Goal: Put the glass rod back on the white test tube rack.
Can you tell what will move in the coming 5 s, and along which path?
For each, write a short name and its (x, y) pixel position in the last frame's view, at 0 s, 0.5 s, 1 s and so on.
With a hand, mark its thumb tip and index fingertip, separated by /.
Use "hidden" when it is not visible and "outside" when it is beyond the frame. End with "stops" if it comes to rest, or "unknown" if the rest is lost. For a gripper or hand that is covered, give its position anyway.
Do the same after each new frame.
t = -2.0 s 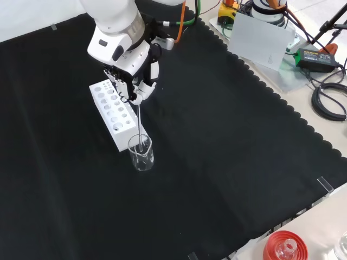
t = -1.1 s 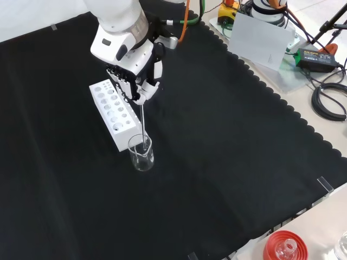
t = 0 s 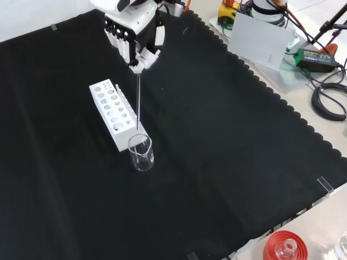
glass rod: (138, 97) (132, 80) (121, 65) (117, 59) (111, 49) (107, 39) (109, 37) (109, 36) (110, 38) (111, 41) (112, 45)
white five-fingered robot hand: (142, 65)/(136, 71) (136, 46)/(131, 51) (125, 33)/(119, 38) (119, 26)/(113, 31) (112, 17)/(106, 22) (108, 8)/(101, 12) (110, 5)/(103, 9) (111, 4)/(104, 8) (112, 6)/(104, 10) (112, 9)/(105, 14) (113, 13)/(106, 18)

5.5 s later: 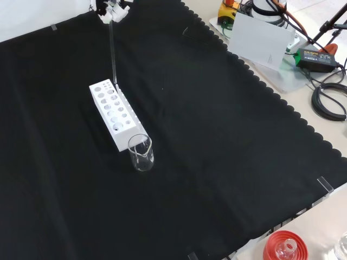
glass rod: (113, 49) (112, 47) (112, 52) (112, 57) (109, 59) (107, 59) (106, 62) (105, 68) (105, 73) (105, 77) (106, 79)
white five-fingered robot hand: (114, 17)/(106, 22) (112, 16)/(105, 21) (113, 21)/(105, 26) (112, 27)/(105, 31) (109, 30)/(102, 34) (106, 31)/(99, 35) (105, 35)/(97, 39) (104, 41)/(97, 46) (104, 47)/(96, 52) (104, 52)/(96, 57) (104, 56)/(97, 61)

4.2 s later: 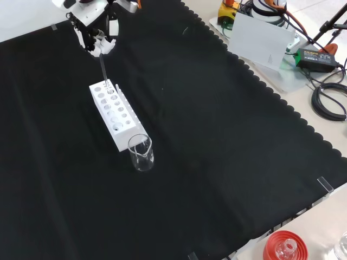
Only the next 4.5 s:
glass rod: (105, 75) (106, 78) (106, 80) stops
white five-fingered robot hand: (104, 50)/(96, 55) (104, 53)/(96, 58) (104, 57)/(97, 62) (104, 59)/(97, 65) (104, 60)/(97, 66) (102, 60)/(90, 67) (108, 60)/(71, 72) (110, 57)/(70, 68) (109, 51)/(68, 60) (108, 47)/(68, 55)

